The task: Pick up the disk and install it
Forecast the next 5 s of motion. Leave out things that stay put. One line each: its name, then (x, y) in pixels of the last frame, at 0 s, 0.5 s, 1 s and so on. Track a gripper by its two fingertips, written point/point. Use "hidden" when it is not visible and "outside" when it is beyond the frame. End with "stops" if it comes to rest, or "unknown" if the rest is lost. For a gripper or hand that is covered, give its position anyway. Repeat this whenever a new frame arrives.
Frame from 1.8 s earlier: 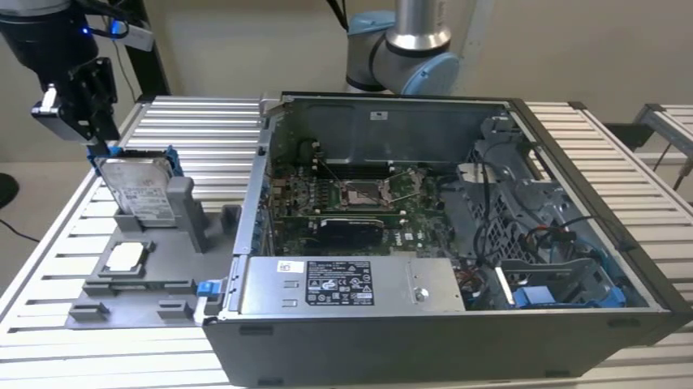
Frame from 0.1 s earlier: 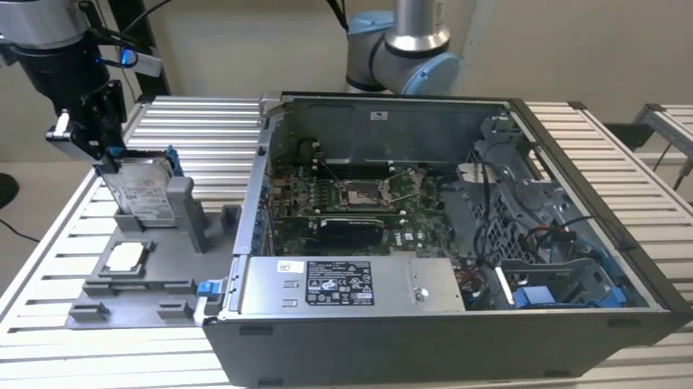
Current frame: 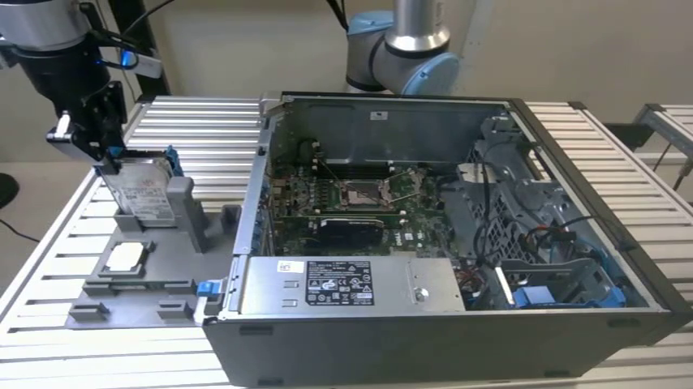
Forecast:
black robot gripper: (110, 174)/(118, 159) (113, 179)/(120, 163) (115, 182)/(122, 167) (117, 186)/(125, 171) stops

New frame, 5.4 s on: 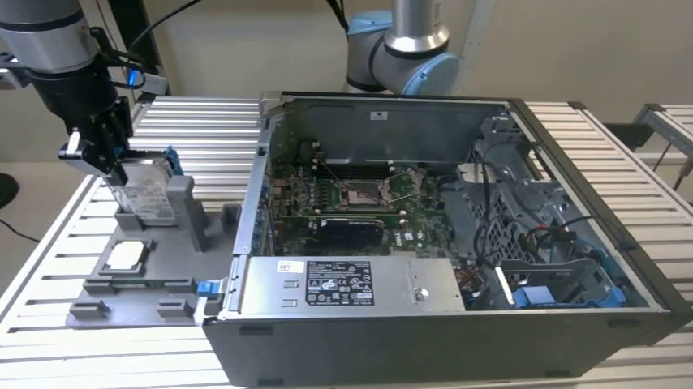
hard disk in blue caddy: (145, 189) (144, 191) (144, 192) (144, 191) (144, 189) (143, 188) (141, 183) (139, 177) (137, 172) (135, 166) (132, 159)
black robot gripper: (118, 185)/(122, 175) (117, 186)/(122, 176) (117, 187)/(121, 176) (117, 186)/(121, 176) (116, 184)/(120, 174) (115, 182)/(119, 173) (113, 178)/(117, 169) (110, 173)/(115, 163) (107, 166)/(112, 157) (103, 160)/(108, 150) (99, 152)/(104, 143)

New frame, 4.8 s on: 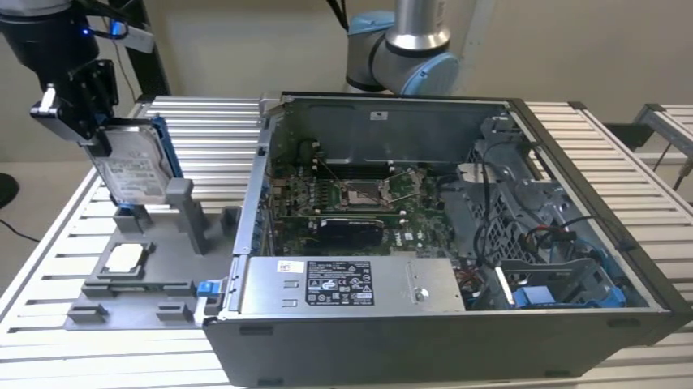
hard disk in blue caddy: (133, 162) (130, 155) (127, 148) (124, 140) (121, 133) (117, 123) (113, 113) (110, 103) (106, 94) (102, 86) (97, 79)
black robot gripper: (101, 156)/(106, 146) (96, 147)/(102, 138) (92, 139)/(97, 130) (88, 130)/(93, 122) (83, 122)/(89, 113) (77, 112)/(83, 103) (71, 101)/(77, 92) (65, 91)/(72, 82) (60, 81)/(66, 73) (55, 73)/(62, 65) (51, 66)/(57, 57)

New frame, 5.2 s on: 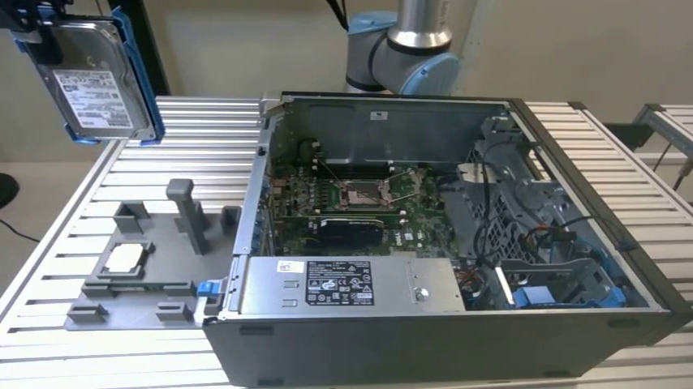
hard disk in blue caddy: (95, 76) (93, 69) (90, 66) (89, 64) (89, 64) (95, 64) (104, 65) (113, 65) (118, 65) stops
black robot gripper: (49, 63)/(55, 54) (45, 56)/(52, 48) (42, 51)/(48, 43) (40, 48)/(47, 40) (41, 48)/(48, 40) (49, 48)/(55, 41) (58, 49)/(65, 41) (69, 49)/(76, 41) (75, 49)/(81, 41) stops

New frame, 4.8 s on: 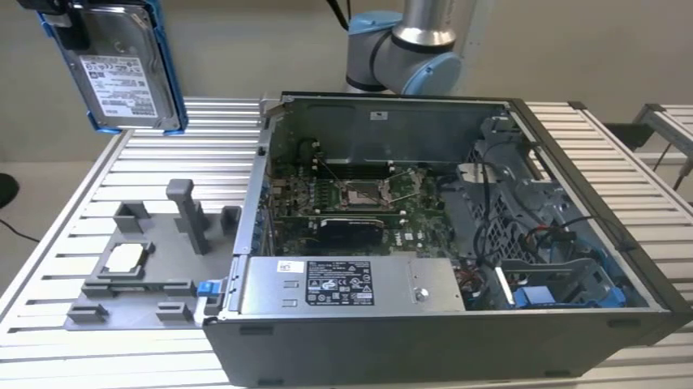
hard disk in blue caddy: (121, 65) (129, 65) (143, 65) (155, 65) (166, 65) (178, 65) (191, 65) (206, 65) (220, 65) (233, 65) (246, 65)
black robot gripper: (78, 49)/(83, 41) (87, 49)/(93, 41) (103, 50)/(108, 41) (115, 50)/(120, 42) (128, 50)/(132, 42) (141, 51)/(145, 42) (156, 51)/(160, 42) (172, 51)/(176, 43) (187, 51)/(191, 43) (202, 52)/(205, 43) (217, 52)/(219, 43)

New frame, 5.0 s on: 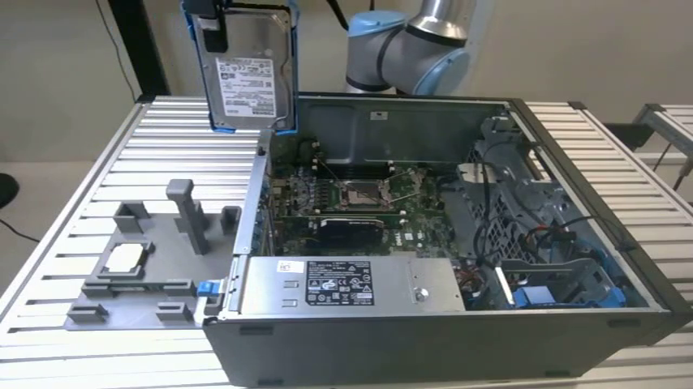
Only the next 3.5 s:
hard disk in blue caddy: (246, 65) (258, 66) (271, 66) (285, 66) (299, 66) (314, 66) (328, 66) (341, 66)
black robot gripper: (217, 52)/(219, 43) (229, 52)/(231, 44) (243, 52)/(245, 44) (258, 53)/(260, 44) (273, 53)/(274, 44) (289, 53)/(290, 45) (304, 53)/(305, 45) (318, 54)/(319, 45)

